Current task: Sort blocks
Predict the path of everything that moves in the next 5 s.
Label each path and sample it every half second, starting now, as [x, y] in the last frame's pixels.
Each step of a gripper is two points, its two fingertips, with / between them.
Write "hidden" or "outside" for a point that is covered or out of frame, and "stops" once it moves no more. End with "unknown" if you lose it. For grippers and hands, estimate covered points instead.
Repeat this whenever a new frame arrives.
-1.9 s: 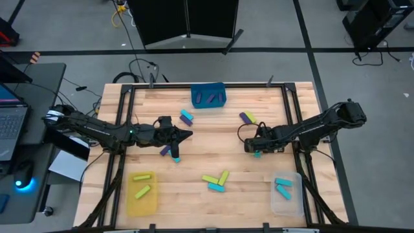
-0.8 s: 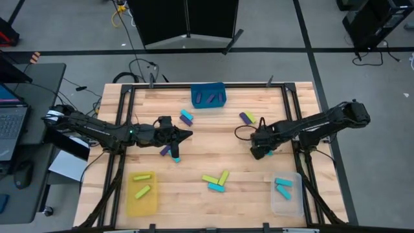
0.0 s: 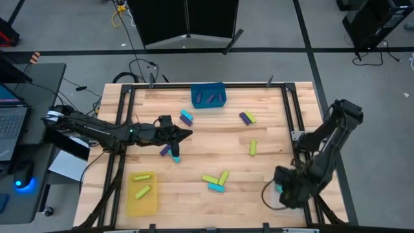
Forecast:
teal block: [289, 190] [287, 195] [286, 200] stops
robot's left gripper: [193, 132]/[193, 132] [193, 129]/[193, 130] [194, 128]/[194, 128] [194, 130]/[194, 131] [194, 139]/[194, 139] [194, 143]/[194, 143] [189, 148]/[189, 148] [190, 160]/[190, 160] [201, 173]/[201, 174] [211, 175]/[209, 182] [209, 172]/[207, 180]
robot's right gripper: [284, 188]/[285, 184] [281, 206]/[284, 202] [281, 202]/[284, 198] [280, 202]/[282, 198] [289, 202]/[291, 196] [281, 184]/[281, 184] [259, 163]/[259, 162] [248, 149]/[248, 149] [259, 143]/[259, 143] [263, 135]/[263, 135] [263, 134]/[263, 134]

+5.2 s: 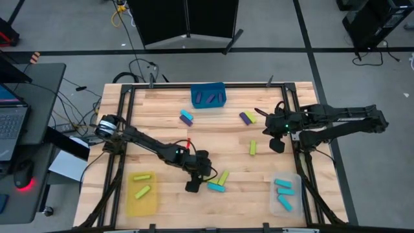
lime green block: [210, 179] [210, 179] [210, 179] [205, 172] [195, 171] [162, 190] [146, 190] [143, 183] [140, 184] stops
robot's left gripper: [209, 173]/[206, 182] [211, 173]/[209, 181] [210, 175]/[208, 184] [208, 176]/[207, 180] [196, 168]/[197, 172] [162, 191]/[163, 196] [142, 189]/[144, 194] [141, 182]/[143, 186] [138, 182]/[141, 189] [142, 187]/[145, 194] [174, 159]/[174, 160]
robot's right gripper: [263, 134]/[263, 133] [264, 134]/[264, 134] [264, 134]/[264, 133] [264, 133]/[264, 133] [260, 132]/[260, 132] [255, 126]/[255, 126] [250, 124]/[250, 124] [250, 125]/[250, 124] [250, 124]/[250, 124] [248, 123]/[248, 123] [245, 120]/[246, 119]

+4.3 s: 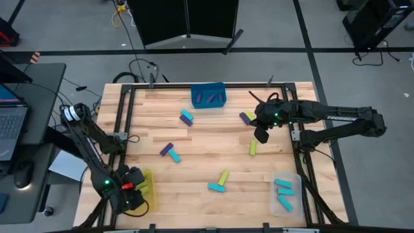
purple block: [245, 118] hidden hidden hidden hidden [245, 118] [245, 118] [245, 118] [245, 118] [245, 118] [236, 109]
robot's left gripper: [137, 184]/[141, 192] [161, 172]/[163, 174] [199, 142]/[199, 142] [197, 142]/[197, 142] [203, 117]/[203, 117] [194, 118]/[194, 118] [192, 114]/[192, 114] [192, 114]/[192, 114] [192, 114]/[192, 114] [192, 114]/[192, 114] [191, 111]/[191, 111]
robot's right gripper: [249, 124]/[249, 124] [248, 120]/[248, 119] [241, 120]/[242, 119] [237, 115]/[237, 115] [238, 115]/[238, 115] [235, 119]/[236, 118] [242, 117]/[247, 115] [243, 117]/[248, 114] [242, 119]/[247, 116] [241, 120]/[246, 117] [230, 114]/[233, 112]

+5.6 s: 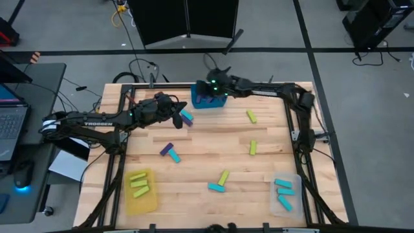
robot's left gripper: [187, 103]/[187, 103] [187, 103]/[187, 104] [187, 104]/[188, 104] [188, 104]/[188, 104] [188, 104]/[188, 104] [188, 107]/[188, 107] [187, 104]/[187, 104] [185, 108]/[185, 108] [184, 109]/[184, 109] [184, 111]/[184, 111] [185, 114]/[185, 114]
robot's right gripper: [201, 90]/[204, 91] [205, 92]/[209, 94] [209, 91]/[212, 93] [211, 92]/[214, 95] [209, 90]/[215, 94] [208, 82]/[209, 82] [207, 91]/[207, 91] [230, 102]/[230, 102] [245, 122]/[245, 122] [254, 139]/[254, 139] [252, 146]/[257, 146]

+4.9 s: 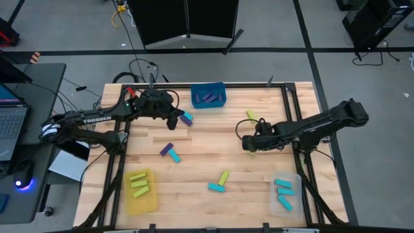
lime green block: [253, 148] [252, 147] [250, 147] [235, 134] [210, 112] [209, 112] [209, 112] [208, 111] [209, 111] [200, 116] [184, 127]
robot's left gripper: [185, 113]/[185, 113] [184, 115]/[185, 115] [184, 115]/[184, 116] [189, 118]/[189, 119] [197, 119]/[196, 120] [206, 113]/[204, 116] [211, 111]/[210, 116] [211, 112]/[210, 116] [211, 112]/[210, 115] [210, 114]/[209, 118] [184, 124]/[183, 128]
robot's right gripper: [254, 146]/[258, 146] [248, 145]/[255, 145] [248, 144]/[254, 144] [231, 133]/[234, 132] [209, 107]/[211, 105] [208, 107]/[209, 105] [208, 106]/[209, 104] [208, 107]/[209, 105] [208, 108]/[209, 105] [222, 93]/[224, 89] [227, 99]/[227, 99]

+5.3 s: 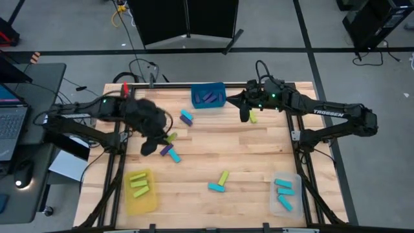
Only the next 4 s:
lime green block: [169, 139] [156, 162] [142, 183] [140, 193] [142, 198] stops
robot's left gripper: [169, 139]/[169, 143] [156, 160]/[156, 164] [141, 187]/[141, 192] [139, 202]/[140, 206] [141, 199]/[142, 203] [140, 198]/[142, 203] [140, 200]/[142, 206] [137, 181]/[137, 182] [151, 151]/[151, 151]

